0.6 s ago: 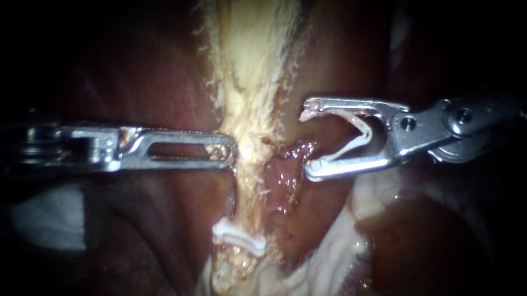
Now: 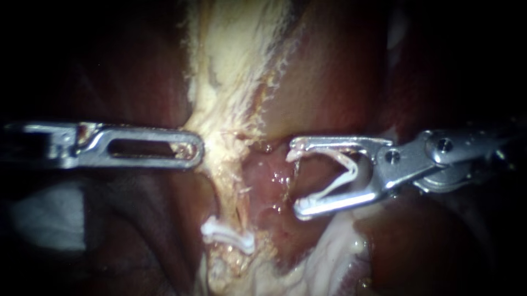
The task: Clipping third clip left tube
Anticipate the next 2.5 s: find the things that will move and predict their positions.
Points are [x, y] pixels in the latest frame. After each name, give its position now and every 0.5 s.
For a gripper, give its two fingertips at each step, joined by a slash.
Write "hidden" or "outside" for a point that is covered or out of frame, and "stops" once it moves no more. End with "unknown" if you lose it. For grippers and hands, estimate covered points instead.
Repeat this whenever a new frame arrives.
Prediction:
open white clip: [328, 174] [294, 196] [259, 217] [246, 222] [233, 231] [218, 239]
right gripper: [291, 143]/[296, 211] [260, 168]/[264, 230] [229, 192]/[232, 249] [218, 199]/[219, 253] [205, 208]/[206, 264] [184, 222]/[190, 275]

